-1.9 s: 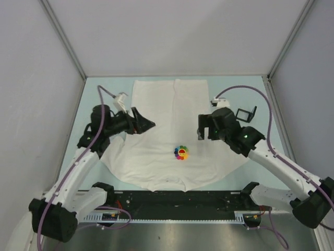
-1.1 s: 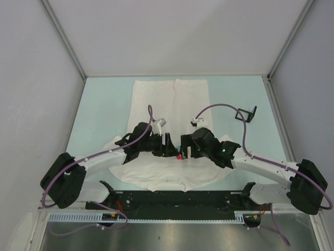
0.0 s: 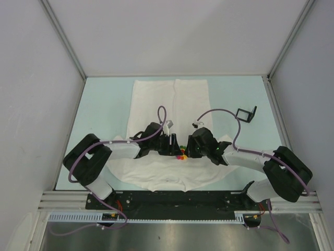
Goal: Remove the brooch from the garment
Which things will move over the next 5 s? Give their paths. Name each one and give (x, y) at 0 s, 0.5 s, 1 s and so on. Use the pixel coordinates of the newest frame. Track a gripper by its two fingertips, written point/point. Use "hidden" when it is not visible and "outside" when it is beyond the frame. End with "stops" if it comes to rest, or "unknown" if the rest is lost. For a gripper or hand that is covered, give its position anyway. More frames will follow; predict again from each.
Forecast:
robot's left gripper: (175, 153)/(183, 154) (180, 152)/(183, 152) (182, 153)/(186, 153) (179, 152)/(186, 152) (159, 149)/(167, 149) (153, 155)/(162, 154) (153, 156)/(162, 154) (155, 156)/(164, 155) (161, 156)/(169, 155) (169, 155)/(175, 154) (175, 151)/(181, 150)
robot's right gripper: (185, 153)/(187, 153) (184, 154)/(187, 154) (186, 154)/(191, 154) (185, 152)/(198, 153) (172, 149)/(185, 148) (171, 154)/(183, 152) (179, 152)/(183, 151) (179, 152)/(179, 152) (178, 150)/(178, 150) (186, 150)/(186, 150) (190, 150)/(190, 150)

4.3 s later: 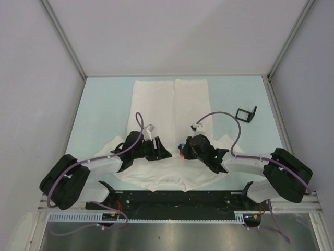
rainbow flower brooch: (183, 150) (186, 150) (188, 150) (189, 151) (189, 151) (188, 152) (189, 152) (189, 152) (188, 152) stops
robot's left gripper: (165, 156)/(171, 155) (174, 152)/(179, 151) (178, 149)/(184, 148) (182, 148)/(188, 147) (185, 148)/(191, 148) (188, 149)/(194, 148) (189, 150)/(195, 149) (183, 147)/(187, 146) (183, 151)/(184, 151) stops
robot's right gripper: (182, 150)/(182, 150) (189, 150)/(189, 150) (191, 151)/(191, 151) (192, 151)/(192, 151) (191, 152)/(191, 152) (192, 153)/(192, 153) (193, 153)/(193, 153) (192, 154)/(192, 154) (189, 154)/(191, 154) (185, 154)/(194, 155) (180, 142)/(191, 145)

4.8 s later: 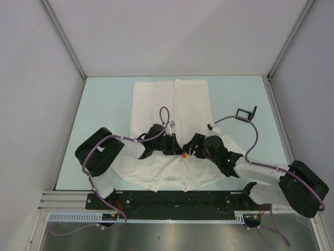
robot's left gripper: (183, 153)/(184, 153) (183, 152)/(184, 152) (182, 153)/(183, 153) (177, 158)/(178, 158) (175, 159)/(177, 159) (174, 158)/(175, 157) (176, 158)/(176, 158) (177, 158)/(177, 158) (176, 158)/(178, 158) (178, 148)/(180, 149) (173, 148)/(179, 148)
robot's right gripper: (184, 146)/(194, 149) (178, 143)/(189, 146) (185, 149)/(188, 149) (184, 147)/(186, 147) (181, 147)/(182, 146) (184, 144)/(184, 144) (183, 145)/(184, 145) (182, 151)/(187, 151) (181, 151)/(185, 152) (184, 148)/(186, 148) (184, 148)/(184, 148)

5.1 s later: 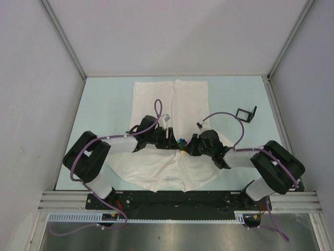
robot's left gripper: (173, 147)/(180, 148) (175, 148)/(180, 149) (176, 147)/(180, 147) (175, 147)/(179, 147) (176, 147)/(179, 147) (177, 147)/(179, 147) (175, 147)/(180, 147) (166, 146)/(174, 146) (161, 150)/(169, 149) (161, 150)/(169, 149) (163, 147)/(172, 147)
robot's right gripper: (184, 148)/(184, 148) (184, 148)/(184, 148) (183, 148)/(183, 148) (184, 148)/(184, 148) (183, 148)/(183, 148) (183, 148)/(183, 148) (183, 148)/(183, 148) (185, 149)/(185, 149) (193, 149)/(193, 149) (195, 149)/(195, 149) (197, 147)/(197, 147)

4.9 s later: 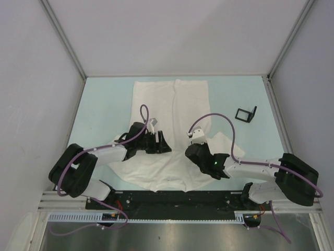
robot's left gripper: (161, 150)/(171, 149) (166, 148)/(173, 149) (171, 156)/(175, 157) (173, 155)/(174, 156) (173, 156)/(173, 156) (172, 152)/(172, 152) stops
robot's right gripper: (198, 148)/(198, 148) (193, 146)/(193, 146) (182, 153)/(182, 153) (180, 156)/(180, 156) (179, 156)/(184, 153) (173, 168)/(182, 163) (165, 167)/(172, 164) (165, 161)/(171, 160) (167, 152)/(173, 150) (176, 156)/(181, 154) (178, 157)/(180, 156)

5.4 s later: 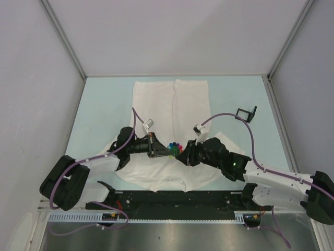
robot's right gripper: (176, 157)/(179, 156) (174, 156)/(176, 155) (175, 154)/(175, 154) (173, 153)/(175, 153) (181, 151)/(189, 149) (182, 151)/(186, 150) (180, 152)/(182, 151) stops

